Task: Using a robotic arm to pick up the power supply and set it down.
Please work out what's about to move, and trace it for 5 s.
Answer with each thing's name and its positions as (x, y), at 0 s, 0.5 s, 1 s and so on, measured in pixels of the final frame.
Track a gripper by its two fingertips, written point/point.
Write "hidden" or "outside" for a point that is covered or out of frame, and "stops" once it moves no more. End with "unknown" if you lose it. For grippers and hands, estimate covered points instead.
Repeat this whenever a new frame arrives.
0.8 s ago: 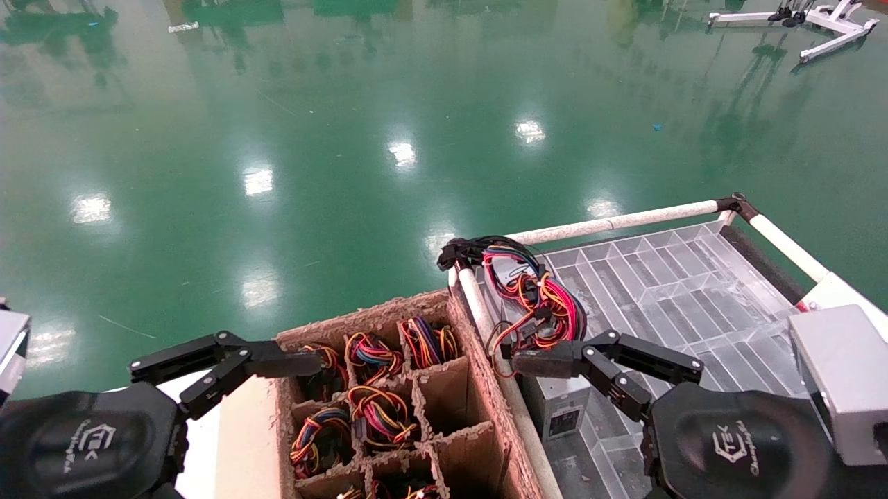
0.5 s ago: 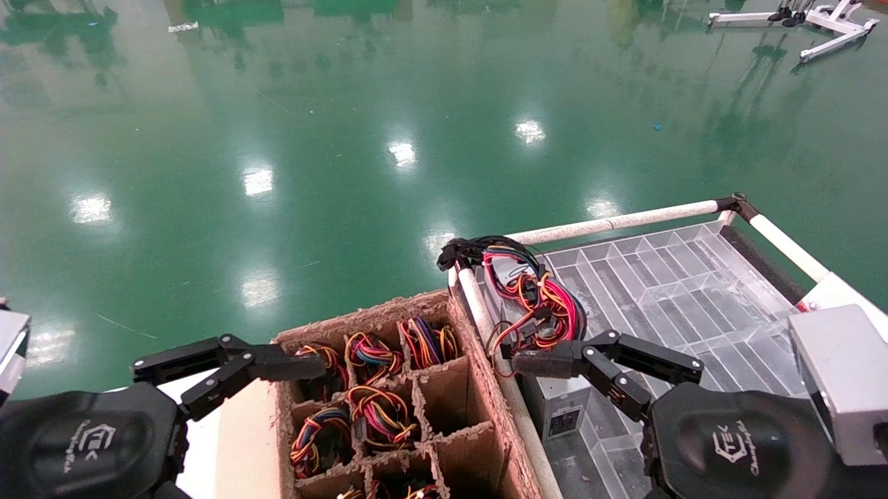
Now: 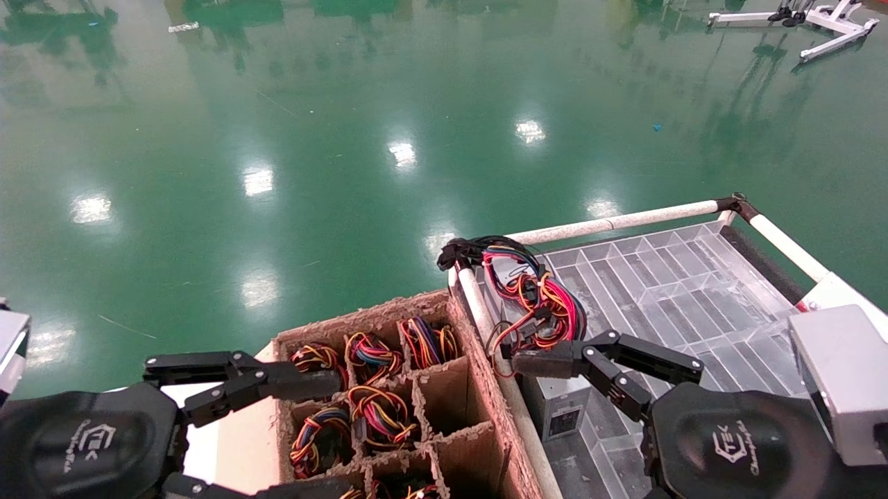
gray power supply with colorful cables: (431, 366) (431, 366) (431, 366) (431, 366) (431, 366) (431, 363) (450, 327) (480, 270) (549, 277) (643, 327) (681, 375)
robot's left gripper: (330, 494)/(331, 378) (342, 455)/(342, 405) (345, 434)/(345, 423) (345, 434)/(345, 423) (343, 454)/(342, 406) (330, 493)/(331, 378) outside/(320, 364) stops
robot's right gripper: outside/(522, 391) (481, 418)/(501, 351) (425, 383)/(448, 330) (407, 359)/(429, 318) (415, 351)/(428, 330) (418, 341)/(422, 335) (420, 295)/(422, 293) (469, 201)/(471, 199) (621, 117)/(623, 114) (710, 207)/(712, 205) (703, 315)/(704, 312)

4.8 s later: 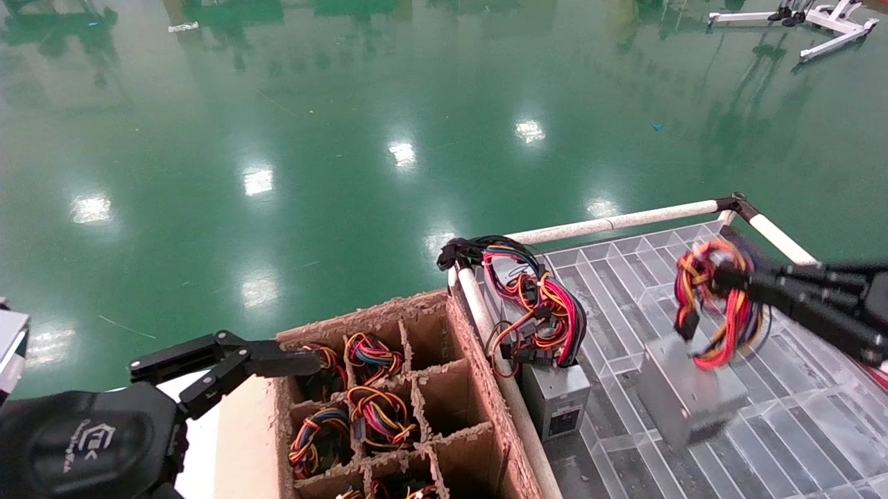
gray power supply with colorful cables: (699, 358) (652, 401) (622, 429) (615, 435) (609, 440) (592, 442) (581, 445) stops
robot's right gripper: (711, 279)/(713, 277) (678, 347)/(679, 344) (628, 370)/(629, 367) (604, 383)/(605, 380) (615, 391)/(616, 389) (620, 394)/(621, 390) (613, 401)/(620, 385) (589, 419)/(601, 375) (568, 446)/(579, 371) (546, 480)/(551, 378) outside/(526, 395)

